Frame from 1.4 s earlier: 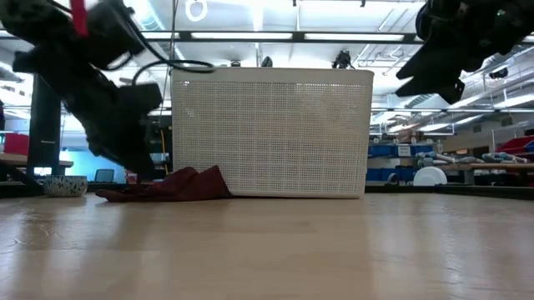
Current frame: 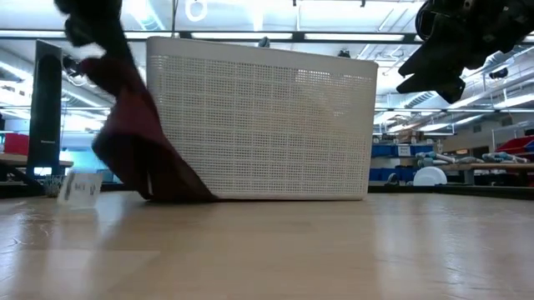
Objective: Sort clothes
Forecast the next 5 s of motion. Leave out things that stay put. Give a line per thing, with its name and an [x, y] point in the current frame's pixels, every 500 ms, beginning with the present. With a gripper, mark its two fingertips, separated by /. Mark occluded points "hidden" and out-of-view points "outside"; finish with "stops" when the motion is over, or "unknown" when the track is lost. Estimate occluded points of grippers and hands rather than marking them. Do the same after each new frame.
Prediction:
maroon cloth: [143, 140] [172, 98] [200, 55] [230, 24] [240, 30] hidden hidden hidden hidden hidden hidden
robot's left gripper: [132, 65]/[132, 65] outside outside outside [244, 29]/[244, 29] [296, 121]/[296, 121] [301, 116]/[303, 114] [282, 69]/[286, 62] [252, 5]/outside outside [165, 20]/[162, 12]
robot's right gripper: [399, 72]/[398, 89] [399, 72]/[398, 89] [399, 72]/[398, 89] [399, 72]/[398, 89] [398, 77]/[398, 93] [398, 86]/[397, 101] stops

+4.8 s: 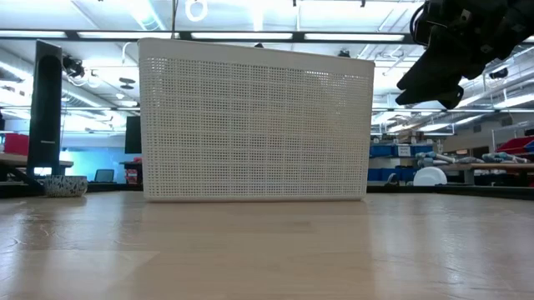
white perforated basket: [255, 122] [255, 122] [255, 122] [270, 126] [288, 130] [306, 133] [311, 133] stops
robot's left gripper: outside [126, 64]/[122, 57] [131, 130]/[130, 128] [164, 136]/[164, 134] [190, 144]/[192, 142] [216, 148]/[220, 146] [204, 128]/[204, 123] [179, 87]/[178, 80] [161, 79]/[157, 72] [141, 72]/[135, 65] [130, 73]/[120, 67]
robot's right gripper: [398, 86]/[397, 101] [397, 86]/[397, 101] [394, 86]/[395, 101] [391, 76]/[392, 93] [390, 73]/[390, 90] [389, 73]/[390, 90] [402, 65]/[397, 86] [402, 72]/[396, 89] [407, 53]/[399, 72] [409, 47]/[400, 67] [413, 41]/[403, 62]

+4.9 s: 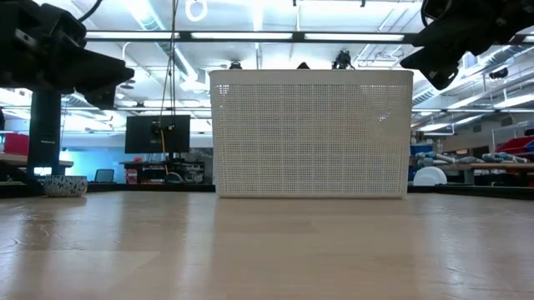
robot's left gripper: [132, 74]/[123, 67] [131, 65]/[121, 58] [131, 52]/[122, 45] stops
robot's right gripper: [412, 42]/[402, 63] [414, 41]/[403, 62] [414, 80]/[403, 94] [421, 149]/[412, 157] [428, 167]/[419, 171] stops

